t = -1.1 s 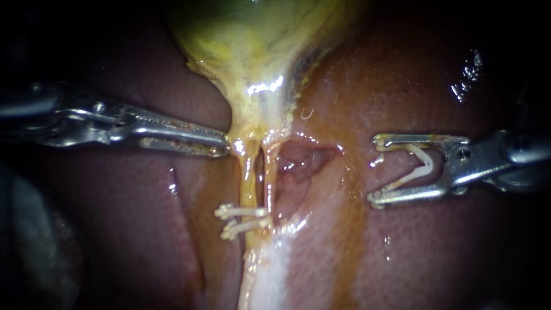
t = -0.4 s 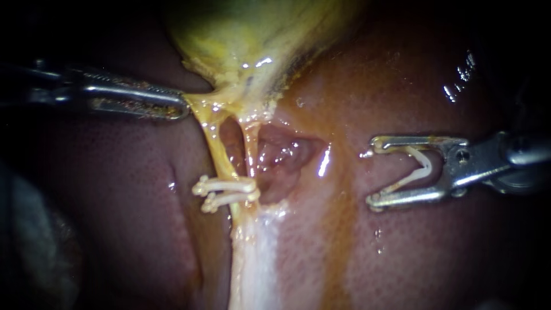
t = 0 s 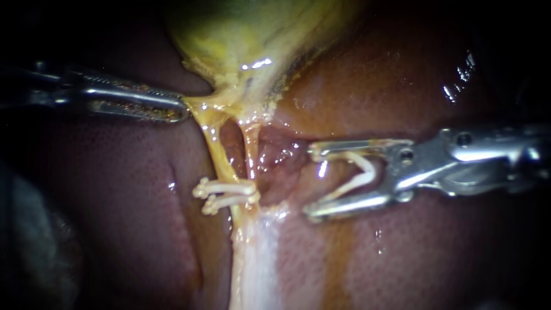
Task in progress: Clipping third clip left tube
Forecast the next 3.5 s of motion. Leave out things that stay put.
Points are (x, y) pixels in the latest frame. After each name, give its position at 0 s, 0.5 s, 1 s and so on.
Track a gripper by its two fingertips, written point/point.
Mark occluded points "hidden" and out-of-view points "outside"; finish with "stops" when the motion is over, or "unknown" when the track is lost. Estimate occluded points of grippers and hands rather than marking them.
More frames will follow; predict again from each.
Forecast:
white surgical clip: (346, 177) (270, 175) (263, 164) (243, 156) (222, 148) (210, 141) (210, 135) (209, 131)
right gripper: (309, 150)/(304, 214) (233, 155)/(230, 211) (237, 147)/(217, 191) (214, 140)/(197, 183) (191, 133)/(178, 174) (177, 128)/(167, 163) (175, 128)/(168, 150) (173, 128)/(170, 139)

